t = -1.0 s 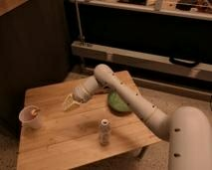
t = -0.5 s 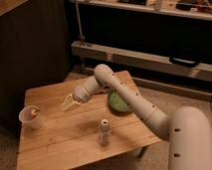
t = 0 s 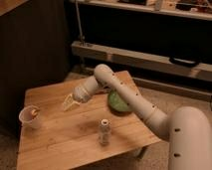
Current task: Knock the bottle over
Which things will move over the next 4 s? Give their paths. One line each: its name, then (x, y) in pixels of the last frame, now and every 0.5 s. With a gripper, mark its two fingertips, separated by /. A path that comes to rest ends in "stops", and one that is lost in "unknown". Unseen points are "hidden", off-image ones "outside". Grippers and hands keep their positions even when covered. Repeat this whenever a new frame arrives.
small white bottle: (105, 133) (105, 133) (105, 133) (105, 133) (105, 133) (105, 133) (105, 133) (100, 132) (90, 132)
robot gripper: (62, 107)/(64, 110) (62, 107)/(64, 110) (62, 107)/(64, 110) (71, 106)/(73, 109) (94, 109)/(96, 111) (116, 114)/(118, 117) (123, 121)/(124, 124) (110, 123)/(112, 125) (88, 118)/(90, 121)

